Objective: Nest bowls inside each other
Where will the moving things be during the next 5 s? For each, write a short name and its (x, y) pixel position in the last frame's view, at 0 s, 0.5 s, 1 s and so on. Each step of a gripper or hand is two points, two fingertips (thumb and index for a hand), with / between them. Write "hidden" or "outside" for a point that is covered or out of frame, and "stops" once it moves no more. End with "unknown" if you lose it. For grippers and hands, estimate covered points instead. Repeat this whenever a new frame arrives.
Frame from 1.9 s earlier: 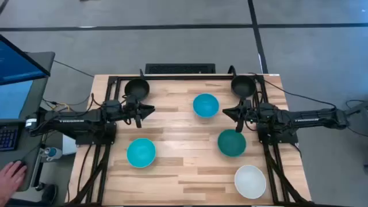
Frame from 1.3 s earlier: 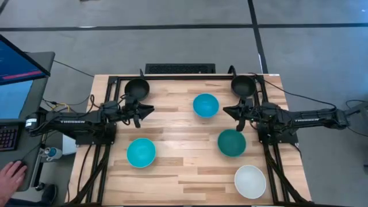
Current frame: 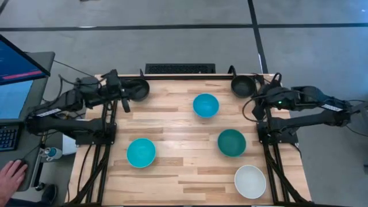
human hand: (2, 171)/(13, 161) (2, 171)/(13, 161) (2, 171)/(13, 161) (1, 172)/(12, 162) (1, 172)/(10, 163) outside outside outside outside outside (0, 178)/(9, 171)
robot's left gripper: (143, 83)/(145, 87) (158, 87)/(159, 90) (158, 84)/(159, 87) stops
robot's right gripper: (251, 98)/(252, 97) (244, 93)/(245, 92) (246, 96)/(247, 95) (239, 96)/(240, 95) (235, 97)/(236, 95) (233, 99)/(234, 98) (231, 97)/(231, 97) (238, 88)/(240, 86) (239, 93)/(240, 90) stops

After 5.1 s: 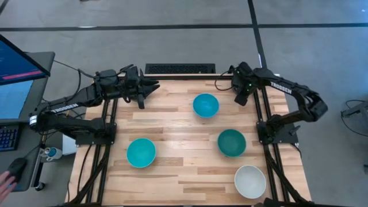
black bowl: (243, 86) (241, 86) (235, 88) (224, 94) (213, 100) (206, 105) (205, 108) stops
human hand: (0, 178)/(9, 171) (0, 194)/(2, 187) (0, 201)/(2, 194) outside outside outside outside outside outside outside outside
robot's left gripper: (160, 82)/(161, 85) (160, 82)/(161, 85) (160, 82)/(160, 85) (160, 82)/(161, 86) (158, 91)/(158, 94) (152, 89)/(152, 93) (151, 89)/(152, 93) (151, 89)/(152, 93) (143, 91)/(145, 93) (142, 100)/(144, 102) (140, 98)/(142, 100)
robot's right gripper: (241, 95)/(242, 92) (236, 96)/(237, 94) (231, 99)/(231, 98) (214, 100)/(214, 100) (202, 113)/(202, 113) (205, 117)/(205, 117) (204, 120)/(204, 118) (200, 119)/(200, 116) (184, 106)/(185, 103) (172, 97)/(173, 93) (166, 95)/(167, 92)

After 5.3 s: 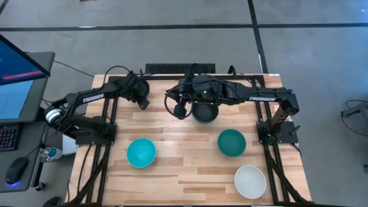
black bowl: (137, 90) (137, 90) (137, 89) (139, 87) (150, 90) (162, 93) (174, 93) (189, 96) (200, 101) (204, 106) (204, 108)
robot's left gripper: (146, 99)/(148, 101) (146, 90)/(148, 92) (145, 96)/(147, 98) (147, 96)/(147, 96) (149, 103)/(149, 103) (167, 103)/(167, 103) (177, 104)/(177, 104) (189, 112)/(189, 112) (201, 111)/(201, 111) (206, 115)/(206, 115) (205, 117)/(205, 117)
robot's right gripper: (166, 94)/(167, 91) (167, 93)/(168, 90) (167, 93)/(168, 90) (167, 94)/(168, 90) (170, 100)/(171, 97) (185, 100)/(186, 97) (205, 107)/(206, 104) (218, 108)/(219, 105) (224, 108)/(225, 106) (232, 104)/(233, 102) (232, 104)/(233, 101)

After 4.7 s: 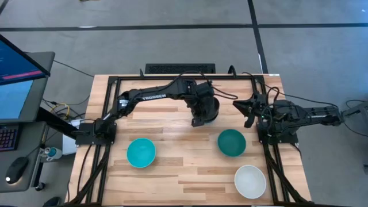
black bowl: (205, 110) (204, 110) (199, 116) (195, 121) (194, 124) stops
black bowl: (205, 107) (203, 109) (199, 114) (195, 120) (194, 124) stops
blue bowl: (205, 111) (204, 112) (199, 116) (195, 121) (194, 125) stops
robot's left gripper: (206, 118)/(206, 118) (203, 119)/(203, 119) (200, 126)/(200, 126) (192, 133)/(192, 133) (194, 132)/(194, 135) (199, 115)/(199, 119) (185, 88)/(186, 92) (186, 91)/(186, 95) (196, 102)/(194, 104) (199, 101)/(197, 103) (199, 100)/(197, 102)
robot's right gripper: (232, 104)/(233, 101) (233, 103)/(233, 101) (233, 103)/(233, 101) (233, 103)/(233, 101) (233, 103)/(233, 101) (232, 108)/(233, 106) (231, 113)/(232, 111) (233, 119)/(234, 116) (234, 121)/(235, 119) (234, 126)/(235, 124) (232, 131)/(232, 129)

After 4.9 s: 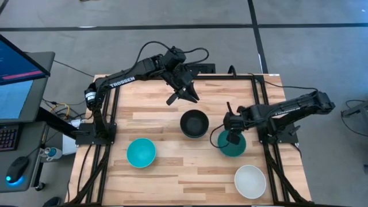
robot's left gripper: (199, 100)/(197, 102) (200, 97)/(199, 99) (201, 96)/(200, 98) (201, 94)/(200, 96) (200, 90)/(199, 92) (200, 90)/(199, 92) stops

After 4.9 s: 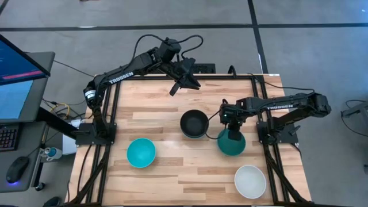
black bowl: (194, 124) (194, 124) (194, 124) (194, 124) (194, 124) (194, 124) (188, 122) (187, 121) (187, 121) hidden hidden
black bowl: (194, 124) (194, 124) (194, 124) (194, 124) (194, 124) (194, 124) (188, 121) (187, 120) (188, 122) (190, 125) (192, 130)
blue bowl: (194, 125) (194, 125) (194, 125) (194, 125) (194, 125) (194, 125) (188, 123) (187, 122) (188, 123) (190, 125) hidden
dark green bowl: (231, 142) (231, 142) (232, 143) (232, 143) (232, 144) (226, 142) (217, 127) (202, 120) (189, 117) (190, 123) (192, 128)
robot's left gripper: (200, 87)/(199, 89) (200, 87)/(199, 89) (200, 86)/(199, 88) (201, 85)/(200, 87) (201, 85)/(200, 87) (201, 85)/(200, 87) (195, 79)/(194, 81) (180, 79)/(179, 81) (175, 78)/(175, 81) stops
robot's right gripper: (229, 130)/(229, 127) (225, 131)/(225, 128) (229, 131)/(230, 128) (229, 133)/(231, 126) (228, 136)/(230, 129) (228, 131)/(228, 131) (221, 115)/(222, 115) (208, 107)/(208, 106) (194, 104)/(194, 104) (194, 111)/(194, 111) (196, 116)/(197, 115)

